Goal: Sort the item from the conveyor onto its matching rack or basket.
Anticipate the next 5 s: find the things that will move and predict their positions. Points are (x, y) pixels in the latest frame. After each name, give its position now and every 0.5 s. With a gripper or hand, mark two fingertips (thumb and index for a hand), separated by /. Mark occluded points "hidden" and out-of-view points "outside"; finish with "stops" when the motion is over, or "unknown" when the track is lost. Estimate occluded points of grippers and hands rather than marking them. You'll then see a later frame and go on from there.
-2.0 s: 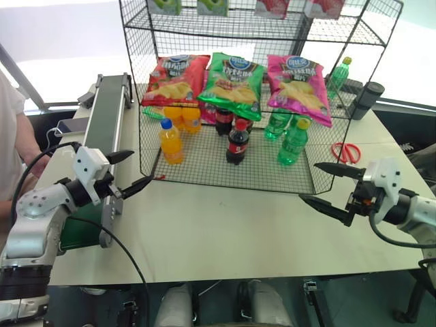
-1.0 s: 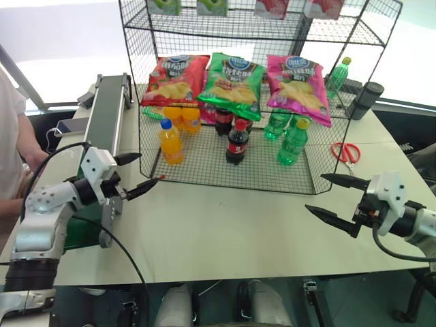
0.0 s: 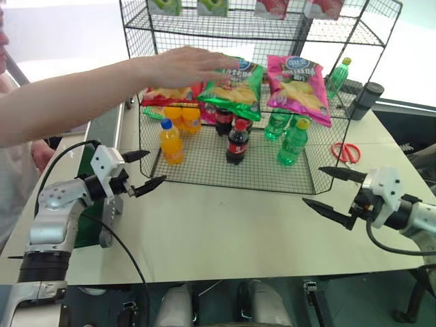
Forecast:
pink chip bag: (298, 88) (297, 91) (303, 93) (138, 89) (58, 82) (109, 72) (109, 89) (107, 98) (103, 110) (99, 123) (94, 137)
green chip bag: (233, 85) (232, 87) (234, 86) (226, 85) stops
left gripper: (150, 152)/(166, 177) (154, 160)/(172, 183) (153, 159)/(172, 183) (151, 159)/(170, 182) (148, 156)/(168, 179) (139, 158)/(162, 179) (124, 168)/(147, 190) (111, 172)/(135, 196) (88, 176)/(104, 196) (48, 173)/(41, 177) (48, 174)/(40, 178)
right gripper: (318, 168)/(302, 198) (315, 155)/(299, 186) (311, 162)/(296, 192) (307, 162)/(294, 193) (304, 161)/(292, 193) (296, 160)/(286, 192) (276, 159)/(270, 192) (241, 158)/(235, 190) (226, 157)/(221, 187) (226, 161)/(220, 193) (224, 164)/(218, 195)
hand on the left: (54, 151)/(44, 171) outside outside (53, 153)/(44, 172) (48, 161)/(40, 178) (48, 161)/(38, 178) (46, 162)/(37, 178) (47, 162)/(39, 174) (46, 162)/(39, 173) (45, 164)/(37, 175) (43, 164)/(35, 176)
hand on the right: (225, 75)/(239, 63) (271, 75)/(285, 65) (283, 63)/(294, 56) (112, 35)/(132, 24) (41, 51)/(48, 41) (111, 80)/(121, 84) (114, 83)/(124, 78) (54, 142)/(62, 143) (34, 168)/(41, 171) (34, 172)/(40, 174) (33, 173)/(38, 175)

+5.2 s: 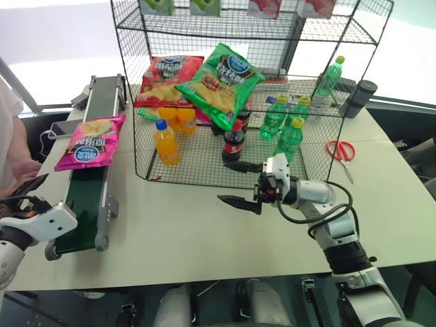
pink chip bag: (92, 143) (90, 159) (87, 176) (87, 174) (112, 155) (162, 194) (193, 189) (208, 180) (255, 148) (318, 88) (308, 90)
left gripper: (48, 174)/(40, 178) (59, 177)/(52, 179) (67, 176)/(60, 178) (83, 181)/(78, 183) (109, 165)/(107, 170) (156, 197)/(160, 202) (183, 193)/(187, 197) (187, 186)/(191, 193) (177, 170)/(187, 191) (185, 142)/(200, 164) (190, 135)/(209, 159)
right gripper: (223, 165)/(217, 196) (223, 162)/(217, 194) (222, 157)/(217, 189) (222, 158)/(216, 191) (227, 163)/(224, 195) (237, 190)/(241, 217) (240, 203)/(243, 223) (240, 203)/(239, 208) (271, 175)/(270, 178) (329, 112)/(327, 115) (340, 91)/(337, 95)
hand on the left: (42, 164)/(34, 176) (43, 164)/(35, 175) (44, 163)/(35, 174) (43, 163)/(35, 174) (42, 164)/(34, 175) (46, 161)/(37, 173) stops
hand on the right: (33, 173)/(37, 176) (33, 172)/(39, 174) (34, 172)/(40, 174) (34, 171)/(39, 174) (32, 173)/(38, 175) (36, 171)/(41, 173) (39, 169)/(44, 171) stops

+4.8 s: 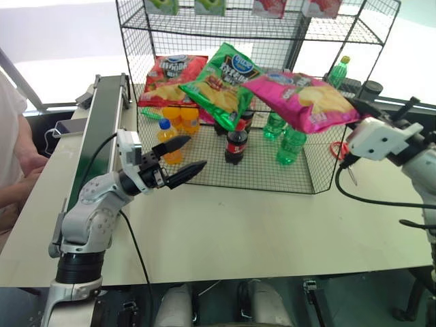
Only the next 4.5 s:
pink chip bag: (303, 101) (316, 75) (313, 77) (302, 86) (298, 91) (298, 90) (302, 81) (307, 80) (307, 87) (309, 87)
left gripper: (191, 138)/(207, 161) (189, 131)/(212, 155) (191, 127)/(215, 151) (193, 128)/(217, 152) (197, 132)/(221, 155) (199, 136)/(222, 159) (194, 139)/(217, 160) (172, 139)/(196, 159) (169, 136)/(193, 156) (166, 149)/(189, 170)
right gripper: (338, 101)/(336, 104) (343, 76)/(340, 80) (337, 78)/(334, 82) (355, 69)/(320, 104) (336, 79)/(309, 115) (332, 85)/(309, 116) (328, 99)/(322, 106) (334, 100)/(332, 103) (339, 100)/(323, 118) (334, 110)/(311, 144)

